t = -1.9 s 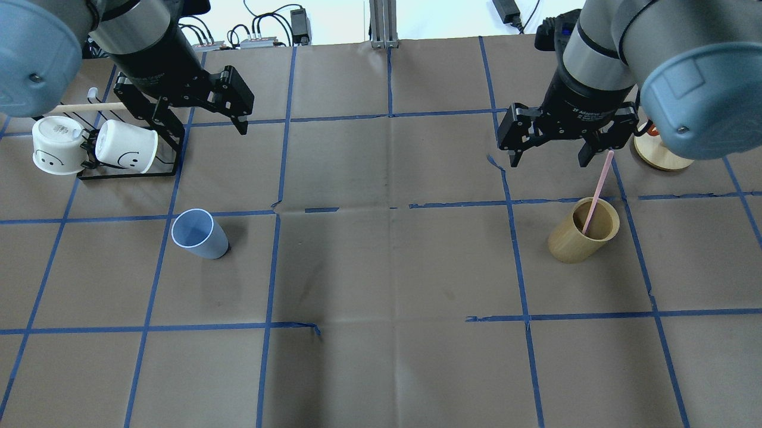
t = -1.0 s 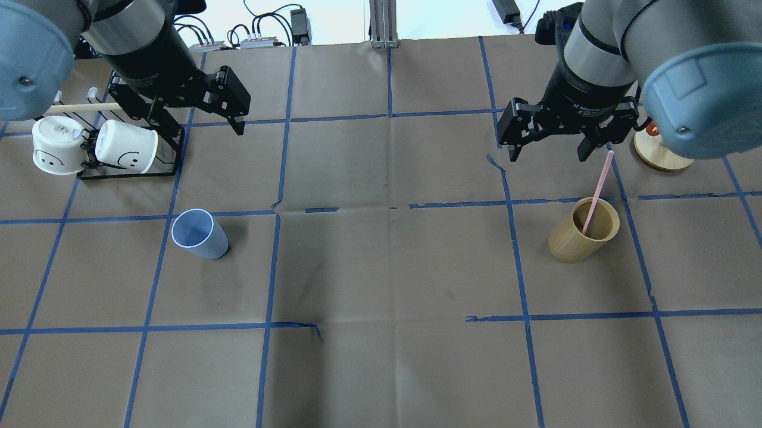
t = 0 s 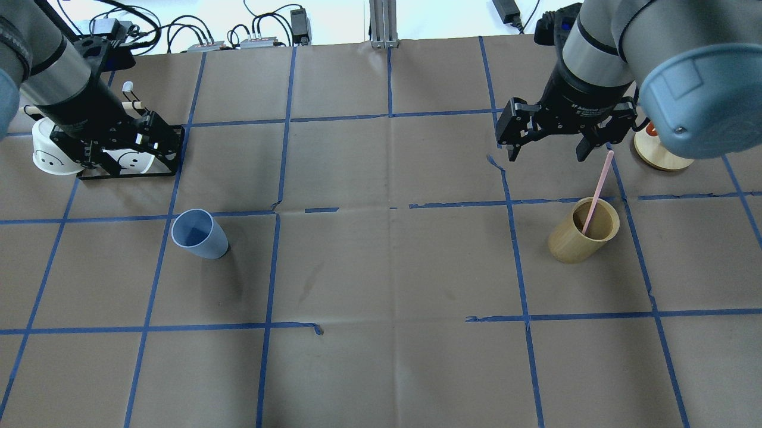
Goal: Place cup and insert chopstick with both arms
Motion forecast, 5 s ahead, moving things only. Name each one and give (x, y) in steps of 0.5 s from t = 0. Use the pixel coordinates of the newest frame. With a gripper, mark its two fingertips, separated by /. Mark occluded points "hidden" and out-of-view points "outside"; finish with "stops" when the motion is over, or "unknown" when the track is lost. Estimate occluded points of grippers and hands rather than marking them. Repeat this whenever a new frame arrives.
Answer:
light blue cup: (200, 234) (200, 234) (200, 234) (201, 233) (208, 222) (238, 200) (313, 180) (361, 179) (381, 188) (382, 194) (380, 195)
robot's left gripper: (121, 169)/(175, 164) (134, 206)/(182, 199) (149, 230)/(193, 223) (162, 236)/(194, 231) (178, 228)/(180, 228) (211, 203)/(213, 202) (289, 179)/(291, 179) (348, 182)/(350, 182) (363, 190)/(365, 190) (365, 195)/(367, 194) (350, 190)/(382, 181)
robot's right gripper: (514, 155)/(576, 155) (514, 155)/(576, 155) (513, 155)/(576, 155) (516, 161)/(578, 162) (542, 160)/(602, 159) (583, 155)/(640, 156) (599, 155)/(655, 162) (591, 147)/(644, 161) (585, 150)/(636, 161) (587, 157)/(630, 166) (587, 169)/(623, 176)

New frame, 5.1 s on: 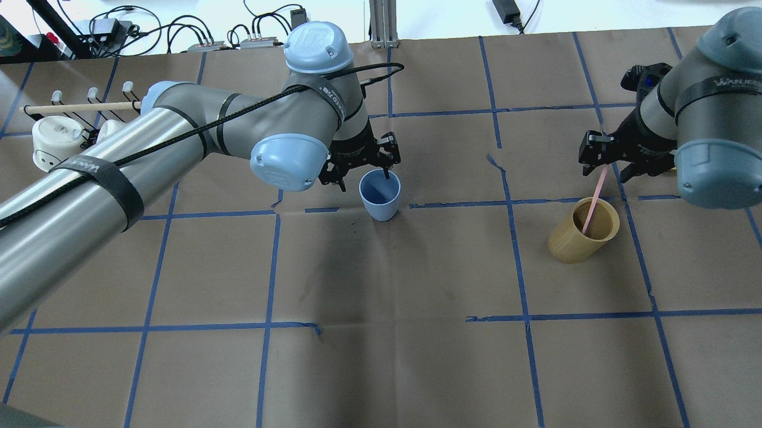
pink chopstick: (595, 199) (595, 201) (593, 203) (596, 184) (605, 141) (567, 127) (503, 131) (445, 137) (418, 143) (408, 142) (394, 151)
robot's left gripper: (345, 185)/(383, 174) (297, 166)/(347, 156) (219, 146)/(276, 142) (173, 127)/(232, 123) (165, 127)/(225, 121) (162, 127)/(223, 122) (161, 126)/(222, 120) stops
robot's right gripper: (587, 170)/(622, 177) (593, 177)/(611, 180) (601, 177)/(606, 178) (613, 156)/(618, 157) (636, 94)/(642, 95) (586, 66)/(591, 68) (517, 80)/(522, 81) (459, 99)/(464, 100) (428, 105)/(432, 107) (423, 105)/(428, 106) (406, 115)/(411, 117)

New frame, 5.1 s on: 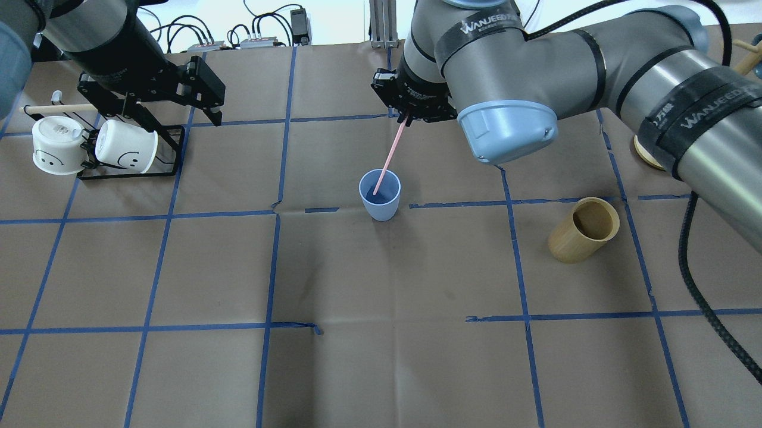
pink chopstick: (392, 152) (391, 161) (394, 173) (391, 171) (388, 169) stops
robot's right gripper: (404, 117)/(408, 119) (400, 128)/(404, 129) (404, 142)/(409, 144) (394, 137)/(417, 147) (390, 113)/(435, 131) (457, 110)/(515, 111) (530, 130)/(598, 127) (559, 153)/(629, 152) (560, 165)/(627, 172) (538, 145)/(602, 152) (532, 136)/(595, 142)

